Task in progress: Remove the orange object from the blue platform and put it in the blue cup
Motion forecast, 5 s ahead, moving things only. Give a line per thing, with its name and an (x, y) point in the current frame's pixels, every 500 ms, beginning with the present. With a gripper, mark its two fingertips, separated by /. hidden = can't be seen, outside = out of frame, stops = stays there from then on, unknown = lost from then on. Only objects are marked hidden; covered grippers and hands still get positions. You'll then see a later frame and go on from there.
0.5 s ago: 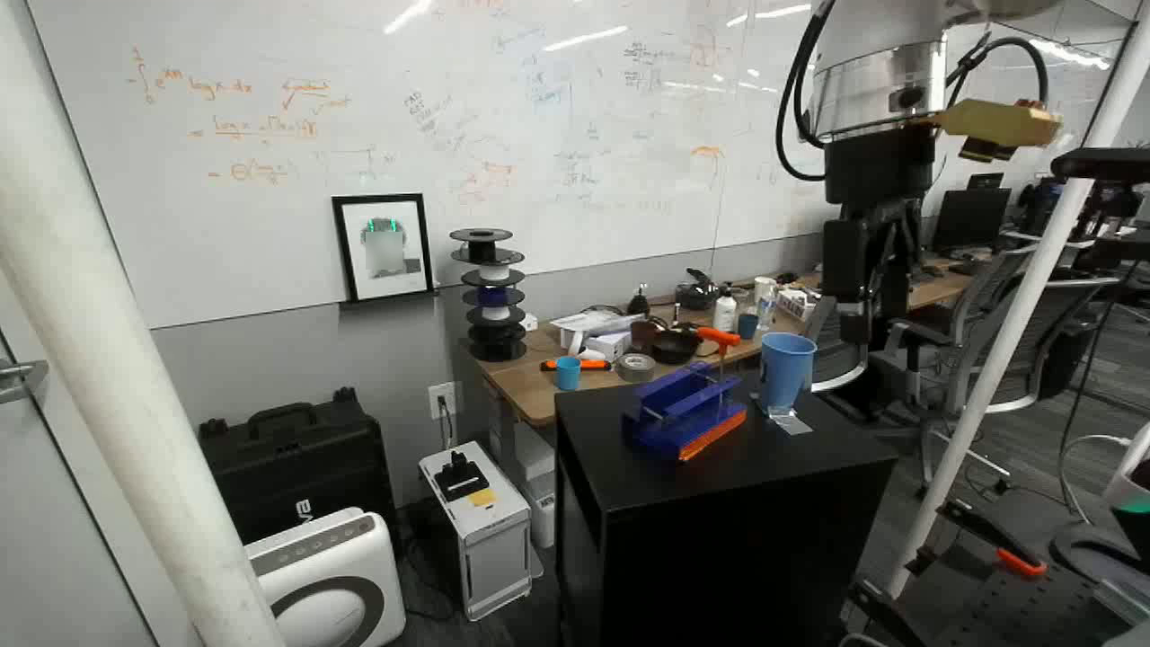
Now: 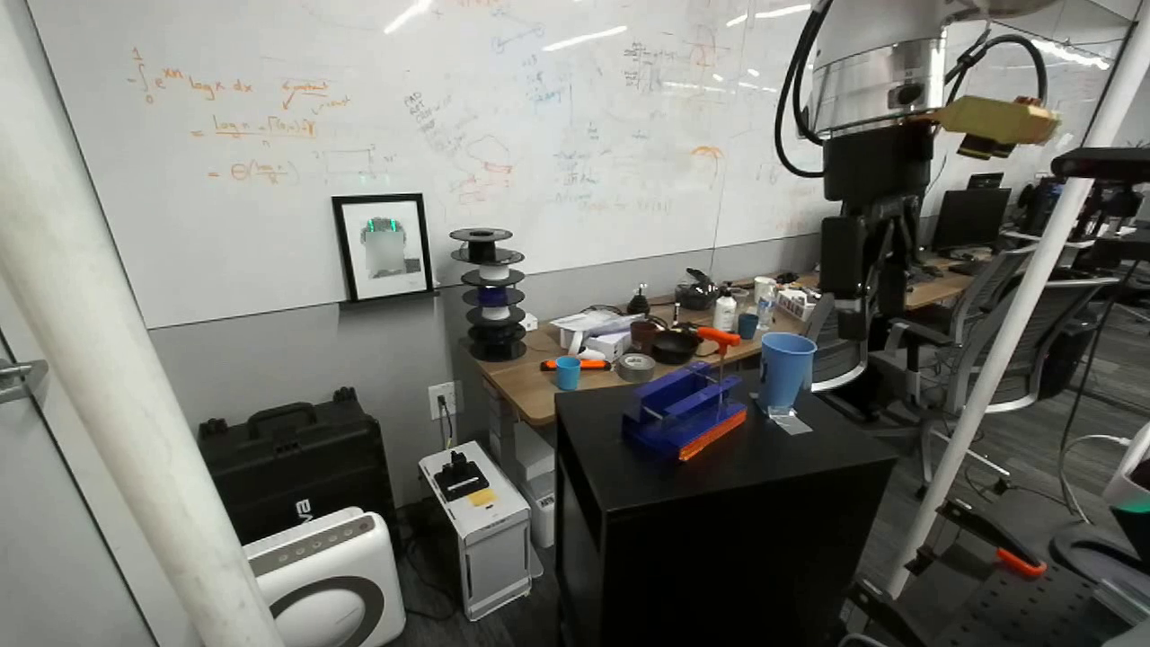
orange T-handle hex key: (721, 358) (721, 358) (721, 358) (721, 358) (721, 358) (721, 358) (723, 355) (727, 345) (739, 300) (768, 253) (796, 262)
gripper: (888, 309)/(853, 336) (834, 251)/(794, 270) (797, 253)/(757, 259) (779, 305)/(740, 310) (764, 319)/(726, 322) (736, 333)/(702, 336) (727, 349)/(716, 351) (729, 336)/(721, 337) (741, 292)/(733, 292) (780, 225)/(771, 226) (807, 255)/(798, 257)

